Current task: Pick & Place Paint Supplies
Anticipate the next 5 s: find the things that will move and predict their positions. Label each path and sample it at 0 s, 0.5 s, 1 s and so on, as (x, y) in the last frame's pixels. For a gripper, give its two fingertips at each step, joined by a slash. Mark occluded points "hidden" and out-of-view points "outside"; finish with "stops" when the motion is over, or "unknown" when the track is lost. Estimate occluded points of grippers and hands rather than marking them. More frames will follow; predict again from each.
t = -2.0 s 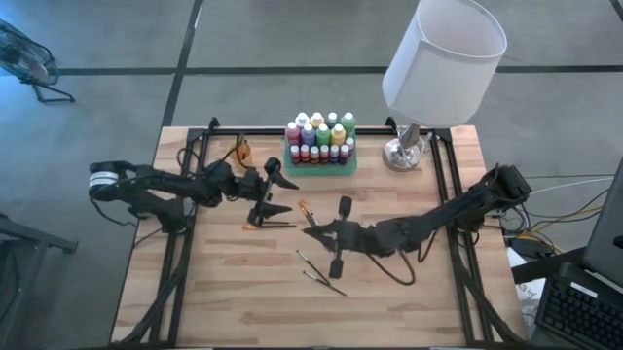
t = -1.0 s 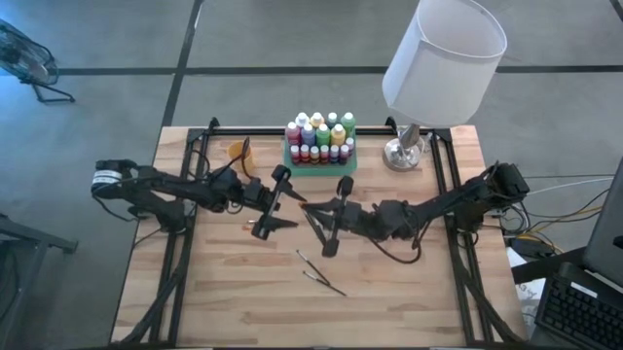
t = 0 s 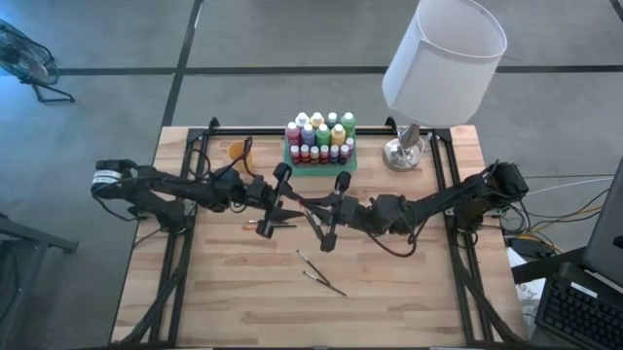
thin dark paintbrush: (302, 206) (302, 206) (306, 206) (288, 184) (270, 164) (246, 151) (237, 146) (235, 143) (236, 146) stops
robot's left gripper: (309, 200)/(305, 212) (308, 205)/(307, 207) (308, 201)/(308, 202) (291, 171)/(291, 172) (269, 151)/(270, 152) (245, 132)/(246, 133) (231, 126)/(232, 126) (233, 125)/(234, 125) (233, 131)/(234, 131) (232, 137)/(233, 137) (236, 140)/(236, 140)
robot's right gripper: (301, 199)/(301, 199) (301, 200)/(301, 200) (307, 204)/(309, 198) (354, 206)/(357, 193) (363, 201)/(367, 186) stops

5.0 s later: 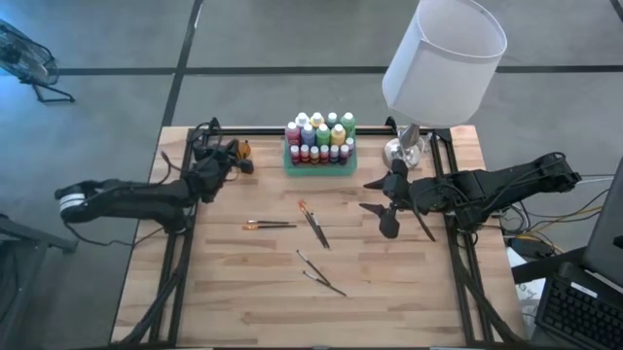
robot's left gripper: (236, 140)/(236, 140) (238, 143)/(239, 143) (239, 143)/(241, 144) (239, 141)/(248, 143) (251, 129)/(260, 133) (279, 137)/(285, 146) (279, 163)/(283, 176) (253, 198)/(258, 210) (240, 214)/(244, 225) (241, 223)/(244, 234) (240, 221)/(244, 231)

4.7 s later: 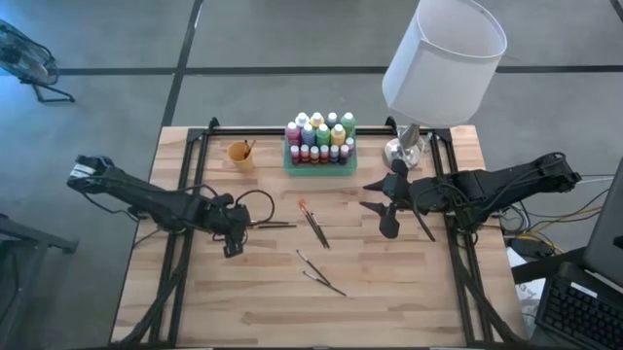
paintbrush with orange bristles: (269, 227) (269, 227) (269, 227) (269, 227) (268, 226) (275, 224) (267, 185) (254, 157) (244, 136) (235, 116) (231, 121)
small black paintbrush with silver ferrule: (268, 222) (268, 222) (268, 222) (268, 222) (265, 217) (263, 207) (260, 199) stops
robot's left gripper: (242, 223)/(245, 234) (244, 222)/(247, 232) (243, 223)/(246, 234) (244, 227)/(245, 232) (243, 233)/(243, 233) (254, 232)/(254, 232) (240, 189)/(240, 189) (231, 159)/(231, 159) (213, 115)/(213, 115) (205, 104)/(205, 104) (192, 102)/(192, 102)

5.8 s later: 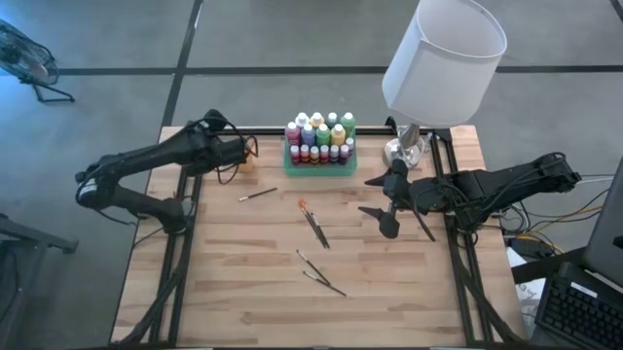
paintbrush with orange bristles: (225, 129) hidden hidden hidden hidden hidden hidden hidden hidden (231, 153) (231, 153)
robot's left gripper: (190, 121)/(190, 121) (194, 120)/(194, 120) (210, 124)/(210, 124) (217, 128)/(217, 128) (224, 134)/(224, 134) (229, 135)/(228, 136) (231, 134)/(228, 136) (230, 127)/(226, 130) (260, 140)/(261, 145) (278, 168)/(280, 173) (253, 188)/(257, 198)

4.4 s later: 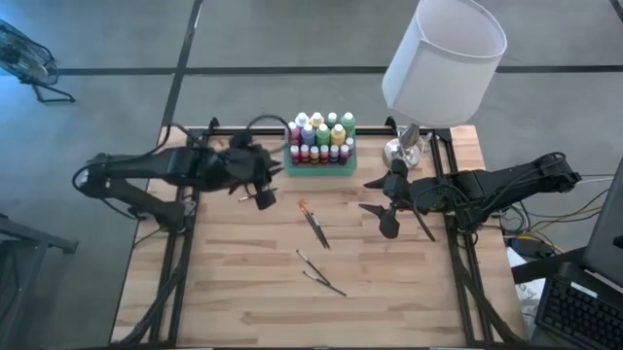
robot's left gripper: (280, 161)/(282, 166) (258, 187)/(262, 195) (239, 194)/(244, 203) (240, 190)/(244, 198) (236, 195)/(239, 202) (237, 193)/(241, 200) (236, 195)/(240, 201) (233, 197)/(237, 203) (235, 197)/(239, 204) (237, 201)/(239, 203) (239, 203)/(239, 203)

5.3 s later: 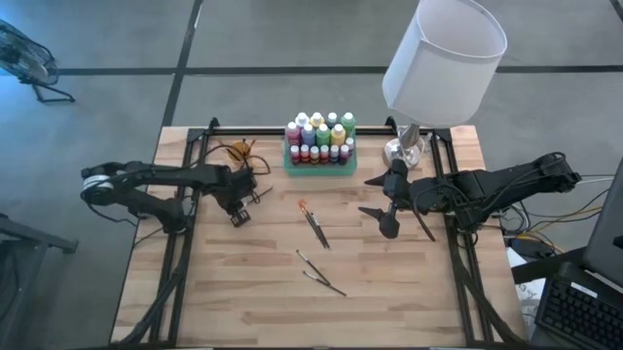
small black paintbrush with silver ferrule: (256, 197) (262, 206) (278, 215) (295, 220) (303, 227) (304, 231) stops
robot's left gripper: (238, 208)/(238, 208) (241, 215)/(241, 215) (247, 227)/(247, 227) (278, 234)/(278, 234) (285, 240)/(285, 240) (285, 245)/(285, 245) stops
robot's right gripper: (360, 207)/(365, 184) (359, 207)/(365, 183) (355, 242)/(350, 219) (343, 258)/(338, 235) (331, 230)/(332, 216) (322, 228)/(323, 215) (318, 224)/(319, 213) (318, 221)/(318, 218) stops

